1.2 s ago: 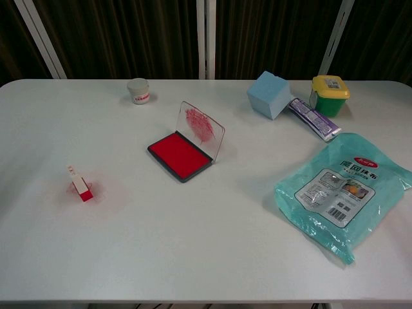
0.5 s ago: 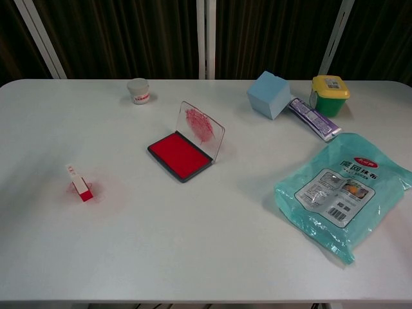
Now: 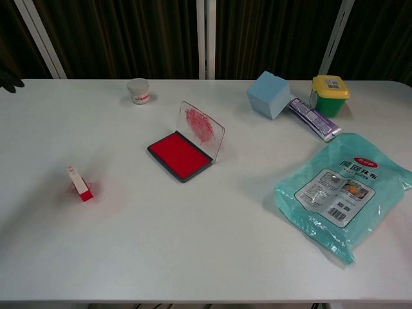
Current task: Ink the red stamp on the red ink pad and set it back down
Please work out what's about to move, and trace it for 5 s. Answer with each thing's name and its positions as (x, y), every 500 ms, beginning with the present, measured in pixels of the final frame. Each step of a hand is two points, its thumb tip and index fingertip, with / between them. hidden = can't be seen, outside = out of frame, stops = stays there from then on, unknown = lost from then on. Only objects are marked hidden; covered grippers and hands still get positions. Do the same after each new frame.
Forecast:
white stamp with red base: (79, 183) (79, 183) (79, 183) (79, 183) (76, 184) (72, 185) (82, 168) (128, 140) (163, 140) (174, 142) (179, 142)
silver and black robot hand: (0, 126)/(14, 91) (25, 189)/(70, 149) (48, 193)/(82, 163) (68, 192)/(90, 174) (70, 192)/(80, 179) (72, 191)/(73, 182) (83, 174)/(83, 163) (130, 147)/(131, 135) (165, 146)/(167, 135) (177, 147)/(179, 136) (183, 148)/(184, 136)

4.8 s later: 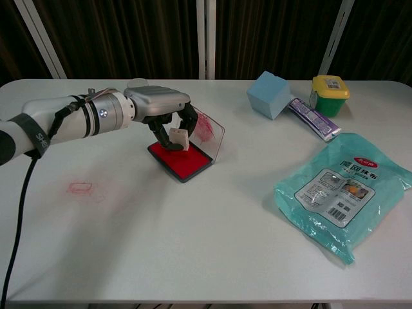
white stamp with red base: (179, 142) (180, 143) (142, 137) (76, 155) (76, 175) (74, 178) (78, 175) (81, 173) (78, 176) (73, 181) (71, 183)
silver and black robot hand: (182, 147)/(184, 136) (183, 149)/(185, 137) (145, 143)/(147, 131) (79, 161)/(81, 150) (79, 181)/(79, 170) (77, 183)/(79, 172) (76, 183)/(90, 170) (72, 181)/(100, 164) (69, 178)/(97, 159) (65, 177)/(93, 159) (48, 165)/(78, 144)

